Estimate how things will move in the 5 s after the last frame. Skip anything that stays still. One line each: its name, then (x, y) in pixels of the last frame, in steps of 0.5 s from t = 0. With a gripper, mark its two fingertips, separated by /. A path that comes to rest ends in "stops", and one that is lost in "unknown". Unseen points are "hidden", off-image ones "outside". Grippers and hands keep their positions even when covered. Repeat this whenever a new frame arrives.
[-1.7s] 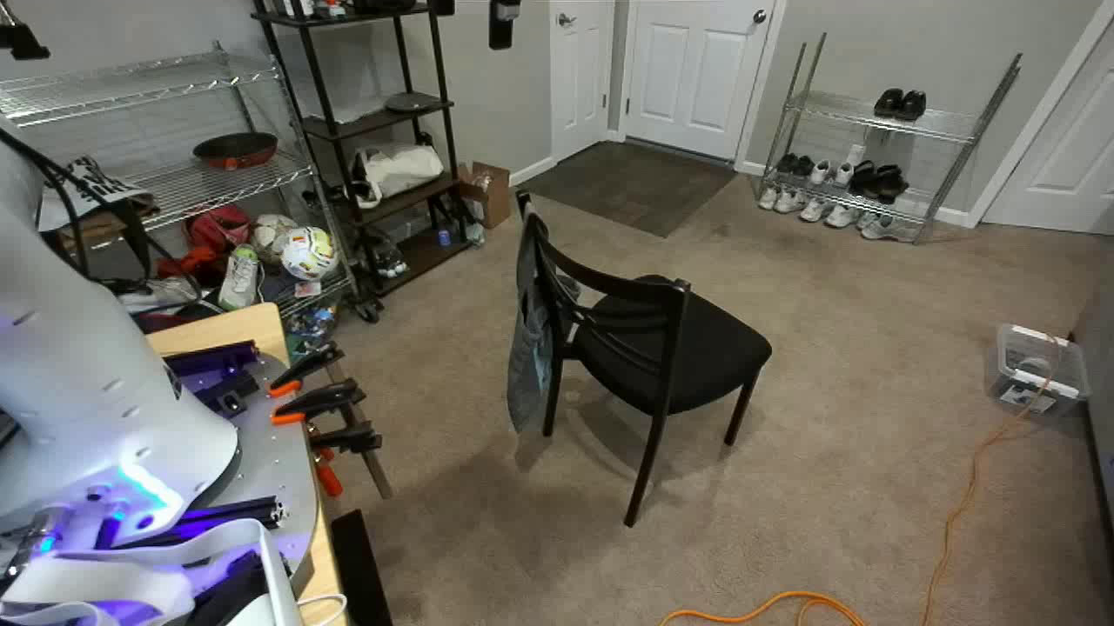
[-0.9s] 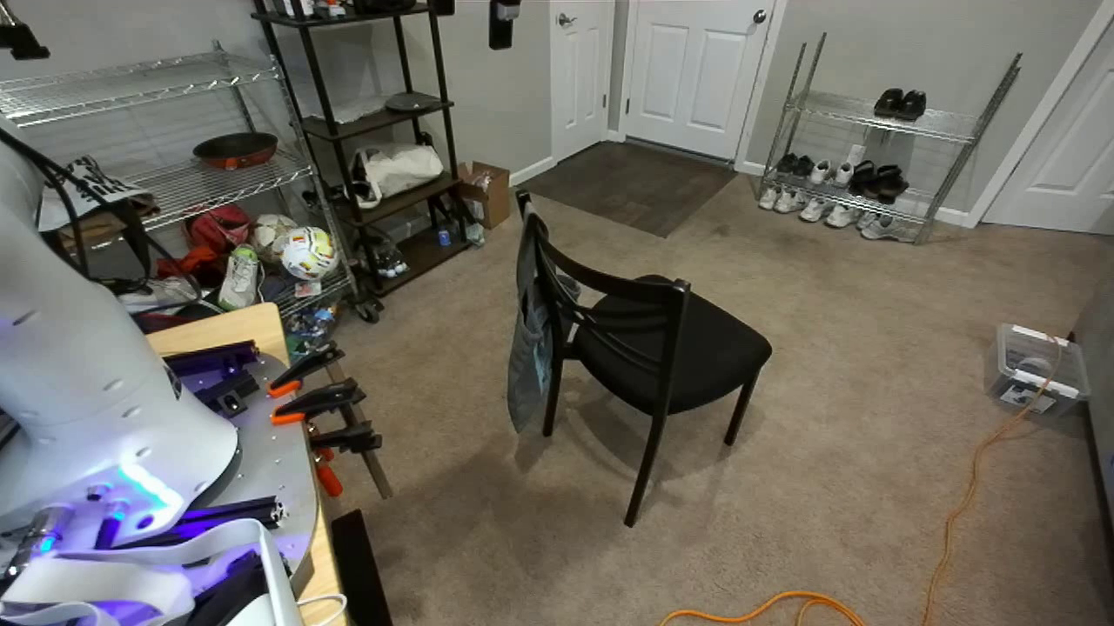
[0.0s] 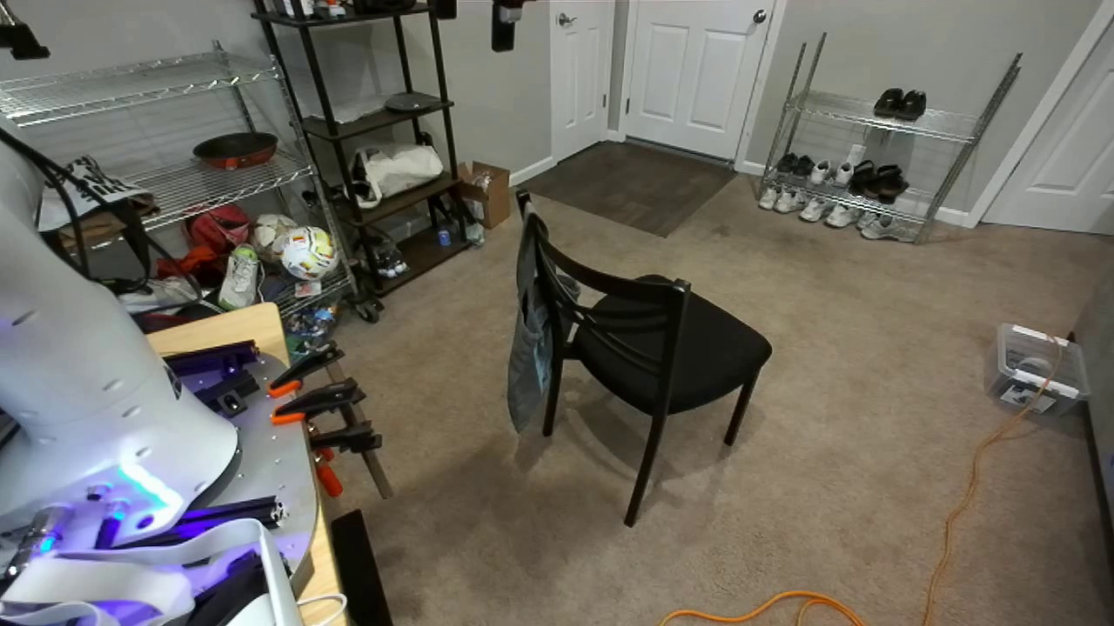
gripper: (500, 50)/(450, 22) (538, 52)/(484, 31) (567, 58)/(509, 47) (582, 70)/(522, 65) (582, 70)/(523, 65) (582, 71)/(523, 66) (575, 94)/(520, 90) (553, 112)/(502, 113) (549, 135)/(499, 135) (552, 137)/(502, 136) (568, 148)/(519, 151)

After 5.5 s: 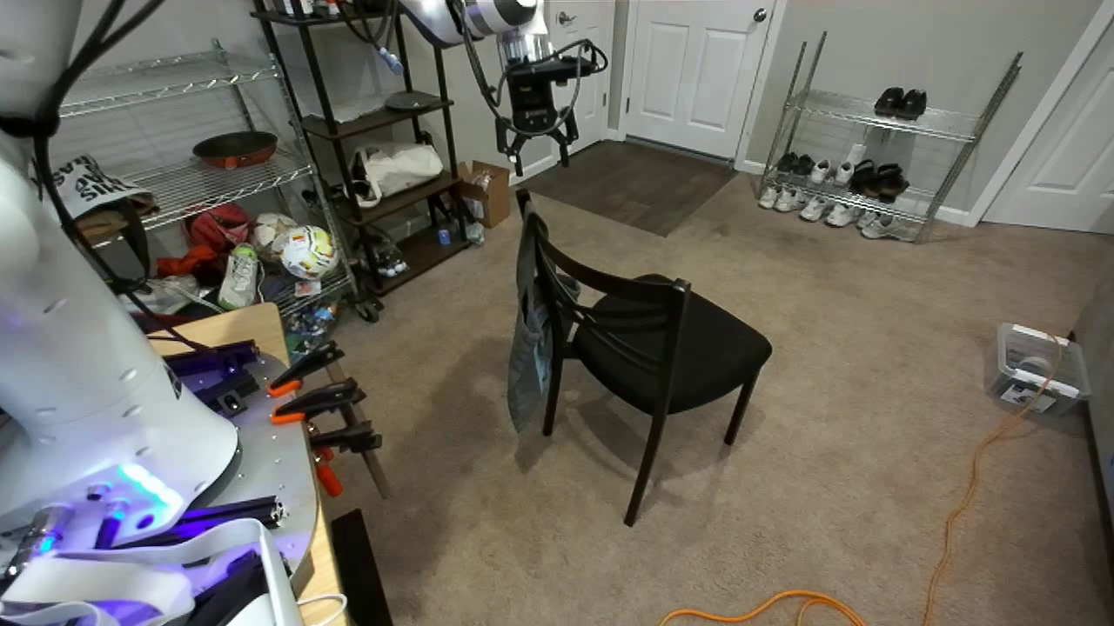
gripper: (565, 167)/(523, 176) (550, 171)/(511, 181) (548, 187)/(510, 197) (547, 182)/(510, 193) (548, 190)/(513, 202) (550, 190)/(515, 204) (550, 190)/(515, 204) (547, 192)/(512, 205) (536, 189)/(500, 202) (532, 201)/(492, 212) (538, 209)/(496, 220)

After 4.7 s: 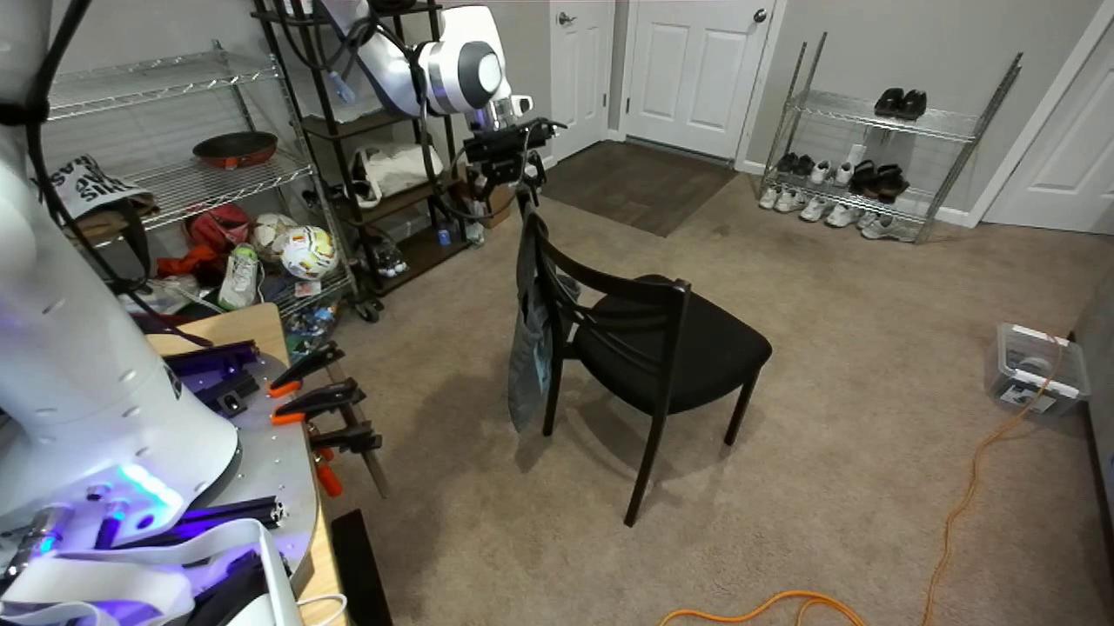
gripper: (534, 206)/(494, 216) (540, 208)/(499, 218) (555, 210)/(514, 220) (563, 206)/(524, 216) (558, 203)/(519, 213) (555, 201)/(516, 209) (549, 203)/(510, 209) (542, 208)/(508, 213) (534, 213)/(519, 215) (526, 195)/(526, 195) (526, 193)/(516, 195)

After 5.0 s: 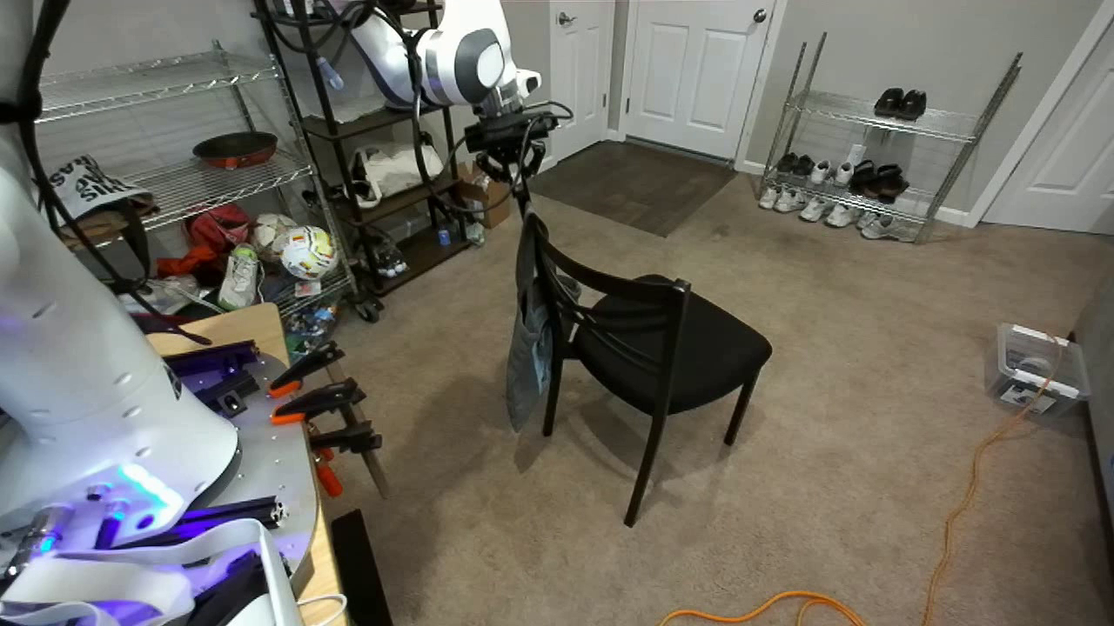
gripper: (526, 193)/(516, 195) (540, 206)/(509, 211) (546, 208)/(505, 215) (557, 207)/(517, 213) (558, 207)/(519, 213) (550, 213)/(527, 216) (535, 215)/(529, 216) (531, 196)/(525, 198) (529, 168)/(525, 169) (532, 178)/(509, 184) (534, 203)/(493, 209)

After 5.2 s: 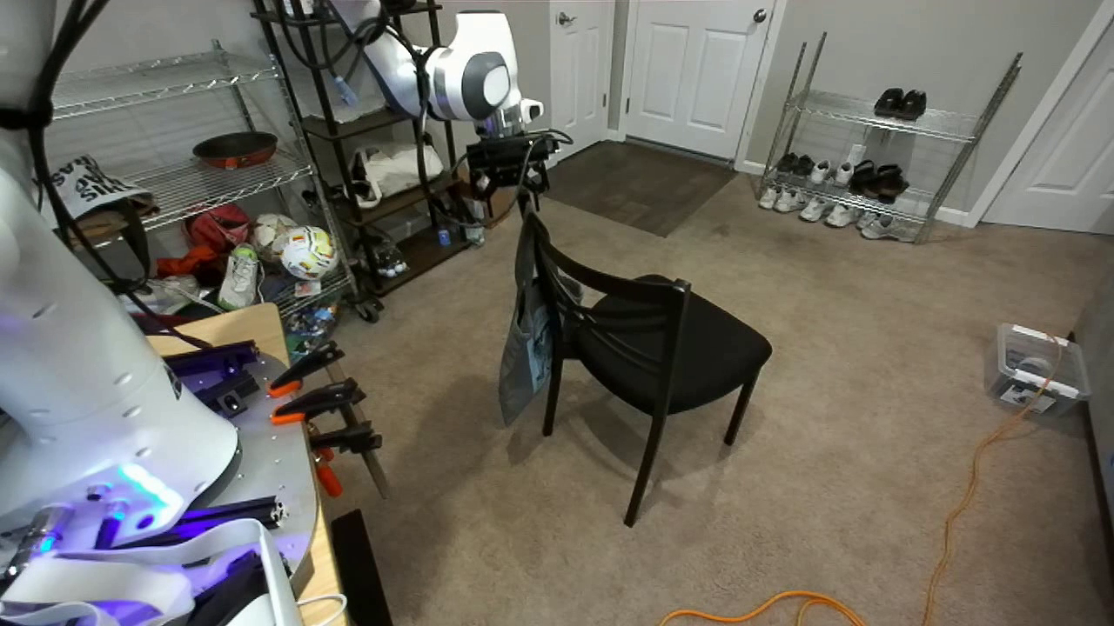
gripper: (535, 210)/(494, 215) (541, 214)/(500, 220) (553, 211)/(513, 216) (548, 211)/(517, 216) (540, 210)/(527, 212) (532, 208)/(528, 209) (537, 202)/(525, 204) (541, 194)/(509, 200) (541, 203)/(500, 209) (537, 209)/(507, 213) (532, 211)/(522, 213)

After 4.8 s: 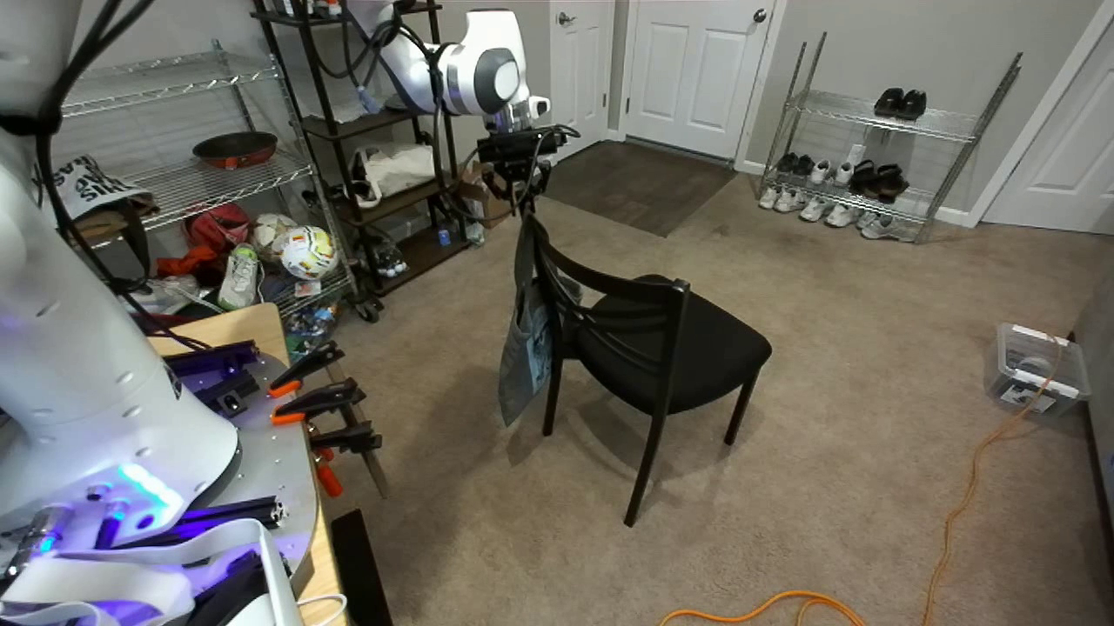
gray tote bag: (533, 322) (532, 318) (529, 308) (529, 307) (528, 305) (524, 302) (508, 290) (493, 308) (475, 327) (469, 349) (463, 389)
gripper: (533, 211)/(515, 214) (530, 206)/(527, 206) (524, 185)/(521, 186) (524, 182)/(521, 183) (540, 174)/(537, 175) (524, 170)/(521, 171) (501, 160)/(498, 161) (478, 181)/(476, 181) (460, 184)/(457, 185) (446, 211)/(443, 212) (436, 249)/(432, 248)

